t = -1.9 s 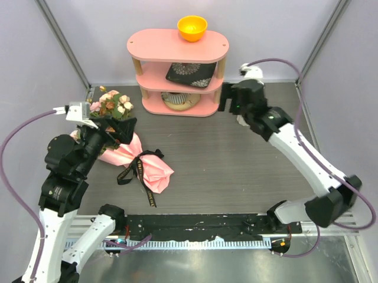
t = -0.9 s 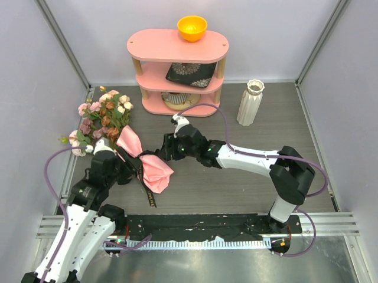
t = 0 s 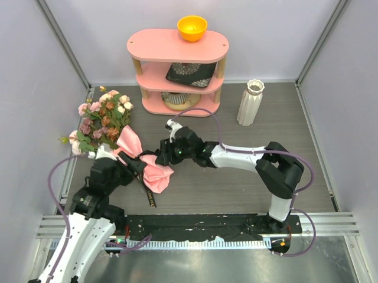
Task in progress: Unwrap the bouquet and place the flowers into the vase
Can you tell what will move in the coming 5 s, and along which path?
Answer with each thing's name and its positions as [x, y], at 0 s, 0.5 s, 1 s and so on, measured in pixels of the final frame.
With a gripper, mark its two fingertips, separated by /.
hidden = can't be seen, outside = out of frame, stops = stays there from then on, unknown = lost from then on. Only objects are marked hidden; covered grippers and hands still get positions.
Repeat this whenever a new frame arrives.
black ribbon: [139, 170] [139, 170] [139, 169] [138, 169] [136, 170] [136, 169] [137, 168] [138, 166] [138, 165] [136, 162] [134, 159]
robot's left gripper: [137, 170]/[145, 162] [126, 161]/[138, 155] [125, 161]/[137, 155] [124, 161]/[136, 155] [123, 160]/[135, 153] [122, 159]/[134, 153] [120, 160]/[136, 152] [128, 162]/[136, 159] [130, 162]/[136, 161] [131, 159]/[131, 159] [122, 142]/[122, 142]
robot's right gripper: [156, 162]/[164, 159] [149, 191]/[158, 184] [150, 199]/[158, 195] [140, 203]/[155, 196] [142, 200]/[155, 193] [146, 194]/[148, 193] [154, 188]/[155, 188] [149, 182]/[149, 182] [152, 180]/[152, 180] [154, 179]/[154, 179] [168, 184]/[168, 184]

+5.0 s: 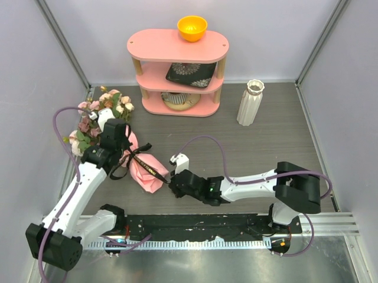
black ribbon: [133, 159] [134, 157] [135, 156] [144, 160] [151, 160] [156, 153] [140, 157] [140, 154] [139, 158] [137, 162] [138, 164]
robot's left gripper: [122, 140]/[122, 140] [103, 123]/[103, 123] [71, 97]/[71, 97] [68, 95]/[68, 95] [61, 102]/[61, 102] [60, 115]/[60, 114] [114, 85]/[115, 84] [153, 102]/[153, 102] [152, 104]/[153, 104] [149, 108]/[150, 107] [120, 118]/[135, 113]
robot's right gripper: [170, 185]/[170, 185] [189, 194]/[189, 194] [193, 193]/[193, 193] [208, 200]/[208, 200] [224, 165]/[224, 165] [222, 107]/[223, 107] [162, 169]/[162, 169] [131, 197]/[131, 197] [135, 187]/[135, 187] [130, 172]/[130, 171] [141, 174]/[151, 167]

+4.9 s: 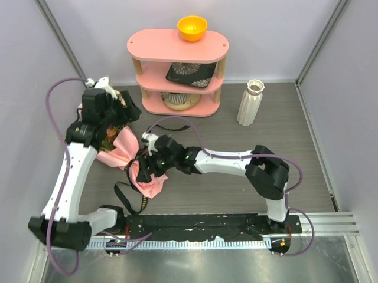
robot's left gripper: [123, 115]/[140, 110] [134, 150]/[136, 149] [131, 159]/[132, 159] [128, 164]/[129, 164] [132, 163]/[134, 162] [127, 163]/[127, 163] [126, 162]/[126, 161] [127, 162]/[127, 162] [126, 158]/[127, 158] stops
robot's right gripper: [138, 179]/[148, 172] [141, 151]/[142, 151] [135, 154]/[136, 154] [142, 162]/[143, 162] [141, 159]/[142, 159] [133, 164]/[134, 164] [135, 167]/[137, 167] [134, 164]/[136, 164] [134, 161]/[136, 161] stops

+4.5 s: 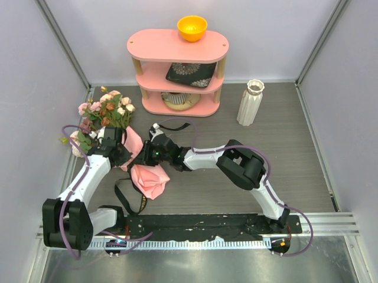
black ribbon: [138, 164] [137, 164] [136, 164] [135, 164] [162, 149] [203, 138] [199, 159] [179, 164] [186, 161] [184, 158] [185, 155]
robot's right gripper: [133, 162]/[136, 163] [133, 162]/[133, 162] [136, 162]/[137, 162] [134, 159]/[134, 159] [160, 125]/[160, 125] [283, 90]/[283, 90] [213, 118]/[213, 118] [191, 163]/[191, 163] [184, 171]/[193, 160] [174, 172]/[181, 159] [194, 145]/[194, 145]

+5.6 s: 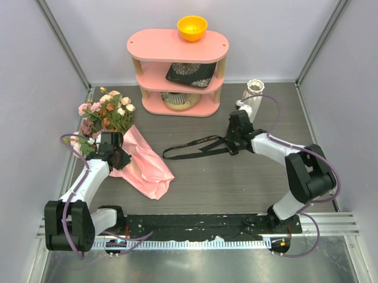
black ribbon: [204, 149] [198, 151] [210, 151] [240, 152] [275, 174] [282, 180] stops
pink wrapping paper: [139, 162] [139, 162] [139, 162] [139, 162] [139, 162] [140, 162] [142, 158] [150, 154] [151, 156] stops
robot's left gripper: [128, 161]/[128, 161] [127, 161]/[128, 161] [127, 161]/[127, 161] [128, 160]/[128, 160] [127, 159]/[128, 158] [126, 160]/[131, 156] [120, 149]/[134, 136] [160, 157]/[173, 149] [133, 143]/[148, 136] [116, 162]/[134, 153] [137, 146]/[157, 140]
robot's right gripper: [228, 134]/[228, 135] [171, 140]/[171, 140] [189, 156]/[189, 156] [242, 147]/[242, 147] [280, 173]/[281, 173] [298, 167]/[303, 184] [274, 144]/[291, 158] [190, 172]/[207, 165] [186, 137]/[198, 136] [159, 149]/[169, 146] [177, 180]/[187, 174]

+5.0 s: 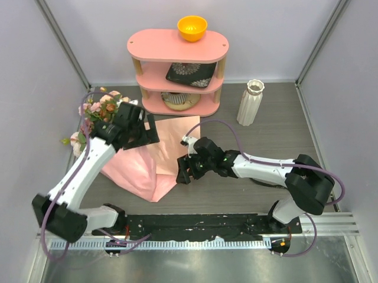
pink wrapping paper: [150, 158] [152, 162] [155, 165] [155, 167] [157, 170] [164, 175] [169, 179] stops
mauve rose stem: [108, 140] [108, 140] [109, 141] [109, 141] [109, 141] [109, 141] [109, 140] [107, 138] [107, 111] [172, 89] [214, 106]
robot's left gripper: [138, 145]/[158, 139] [131, 134]/[150, 130] [139, 151]/[159, 144] [151, 178]/[166, 167] [167, 155]/[178, 145] [132, 159]/[141, 144] [132, 165]/[136, 154] [133, 159]/[133, 159] [123, 138]/[123, 137] [175, 136]/[176, 136] [197, 153]/[197, 154]
robot's right gripper: [177, 181]/[188, 174] [186, 184]/[197, 177] [198, 169]/[214, 162] [193, 148]/[211, 141] [179, 148]/[190, 143] [201, 181]/[208, 178] [196, 168]/[204, 165] [196, 161]/[205, 158] [192, 158]/[201, 154] [189, 146]/[200, 136] [198, 129]/[209, 120]

